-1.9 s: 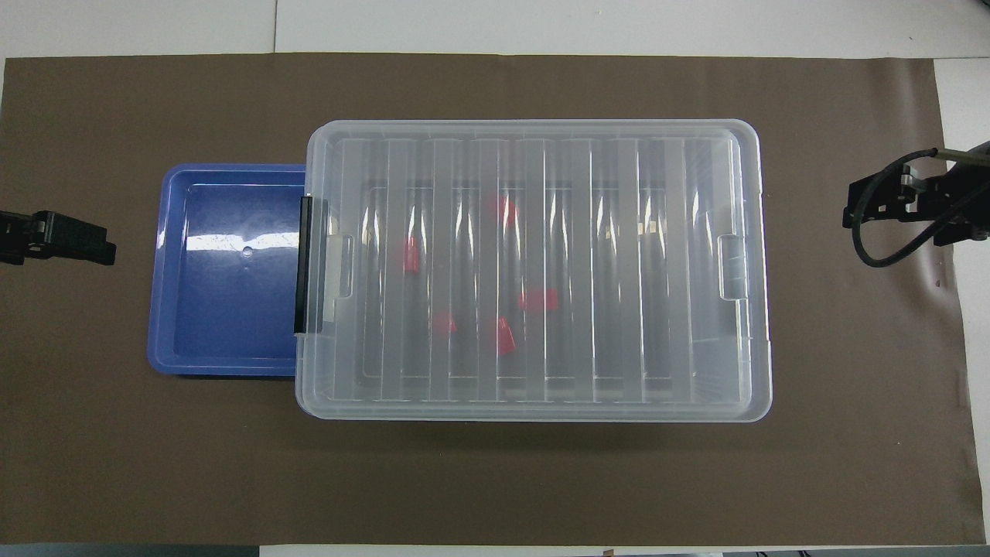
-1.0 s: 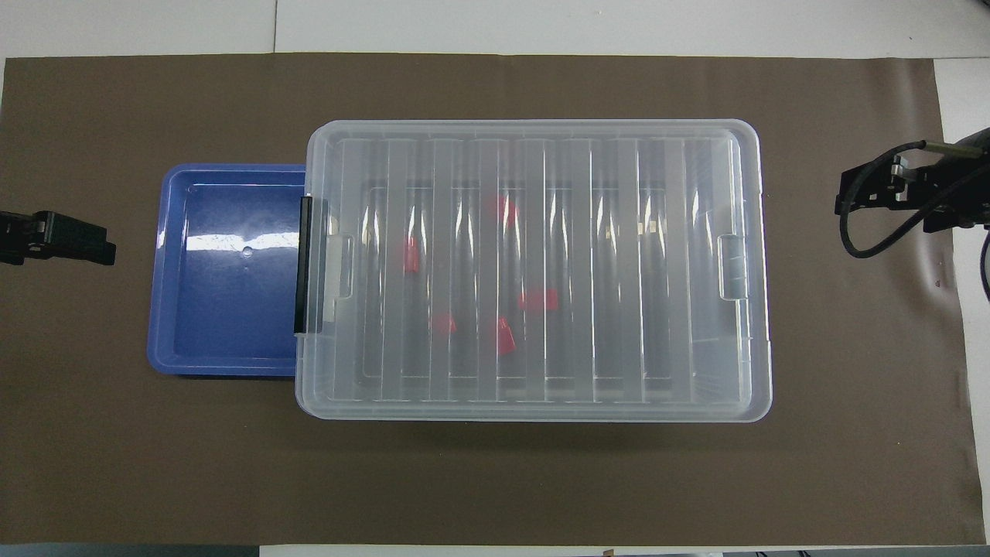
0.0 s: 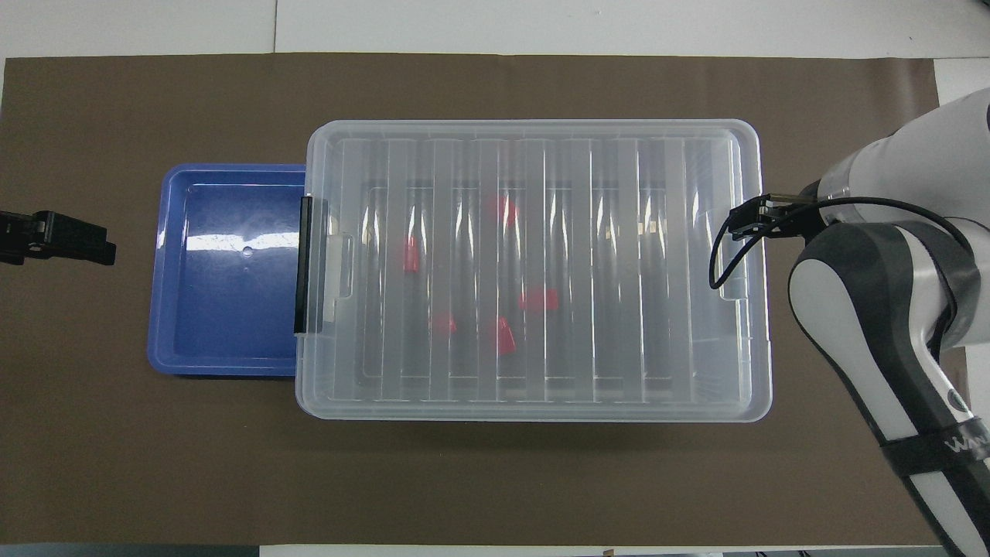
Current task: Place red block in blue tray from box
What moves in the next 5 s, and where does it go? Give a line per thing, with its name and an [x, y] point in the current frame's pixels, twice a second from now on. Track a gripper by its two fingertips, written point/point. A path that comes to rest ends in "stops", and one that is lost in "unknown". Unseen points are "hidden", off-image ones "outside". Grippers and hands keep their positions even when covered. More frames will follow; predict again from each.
clear plastic box lid: [534, 271] [535, 271] [545, 271] [581, 271] [630, 272] [667, 272] [680, 272] stops
robot's left gripper: [99, 252]/[14, 253] [99, 252]/[14, 253] [99, 252]/[14, 253] [99, 252]/[14, 253] [99, 252]/[14, 253] [100, 252]/[14, 253] [101, 252]/[15, 253] [192, 244]/[108, 240] [340, 260]/[266, 250] [408, 256]/[345, 249] [421, 255]/[363, 252]
robot's right gripper: [807, 240]/[741, 232] [801, 246]/[737, 238] [820, 248]/[755, 241] [861, 244]/[797, 242] [915, 239]/[850, 243] [941, 242]/[876, 248] [957, 244]/[892, 251] [955, 219]/[883, 224] [978, 257]/[898, 257] [976, 255]/[894, 254] [979, 247]/[897, 246]

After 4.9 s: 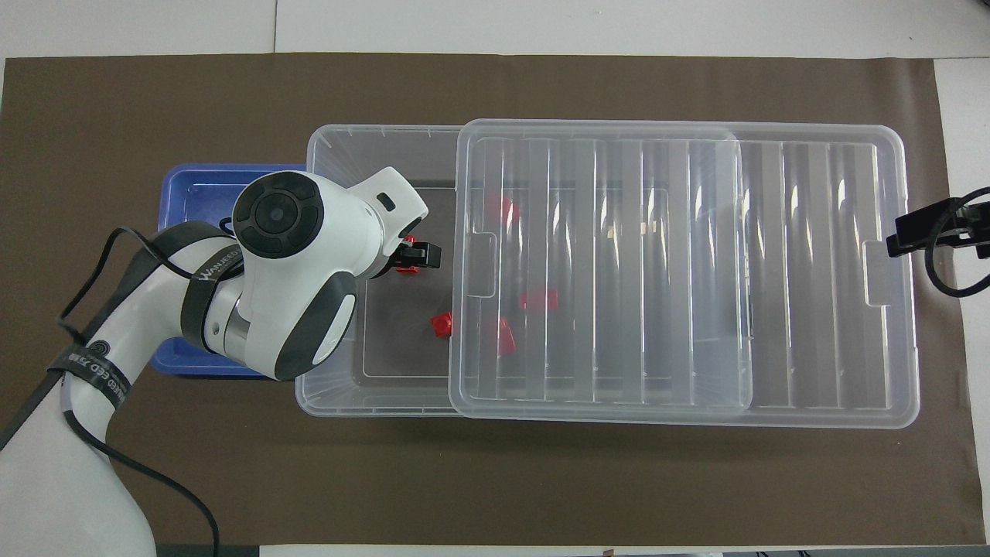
clear plastic box lid: [682, 272] [682, 272] [682, 272] [682, 272] [682, 272] [682, 272] [682, 272] [682, 272] [665, 271] [616, 269] [577, 269]
red block: [407, 255] hidden hidden [385, 254] [344, 249] [254, 242] [210, 249] [238, 258] [233, 260] stops
robot's left gripper: [421, 254]/[362, 251] [428, 260]/[374, 261] [416, 263]/[397, 264] [397, 263]/[376, 264] [359, 272]/[335, 274] [258, 260]/[234, 261] [212, 271]/[190, 269] [243, 272]/[223, 270] [239, 273]/[220, 271] [238, 273]/[199, 270] [227, 265]/[168, 262]
robot's right gripper: [979, 247]/[897, 246] [980, 247]/[898, 246] [981, 247]/[898, 246] [981, 247]/[898, 246] [982, 243]/[905, 242] [985, 239]/[976, 239] [925, 251]/[924, 251] [917, 252]/[916, 252] [899, 249]/[899, 249] [839, 243]/[839, 243] [794, 243]/[794, 243]

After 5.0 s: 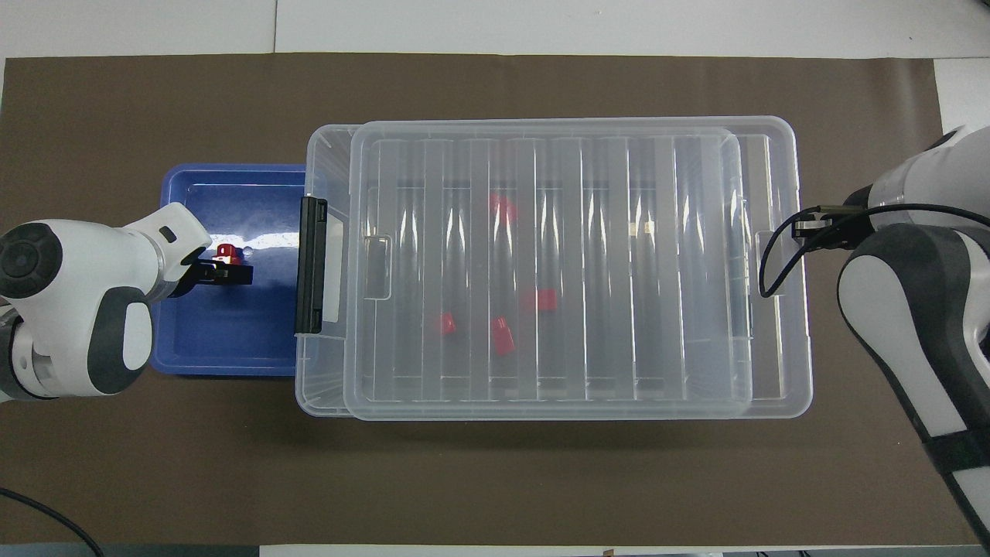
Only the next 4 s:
clear plastic box lid: [577, 269] [538, 269] stops
robot's left gripper: [227, 265]/[168, 262] [149, 241]/[73, 238] [104, 234]/[21, 232] [97, 246]/[14, 251] [96, 245]/[13, 250] [96, 245]/[12, 249] [101, 246]/[18, 249] [107, 246]/[25, 249] [108, 246]/[26, 248]
robot's right gripper: [794, 243]/[794, 243] [768, 246]/[768, 246] [785, 247]/[784, 247] [904, 254]/[901, 253] [966, 258]/[908, 251] [978, 252]/[894, 243] [974, 244]/[890, 238] stops

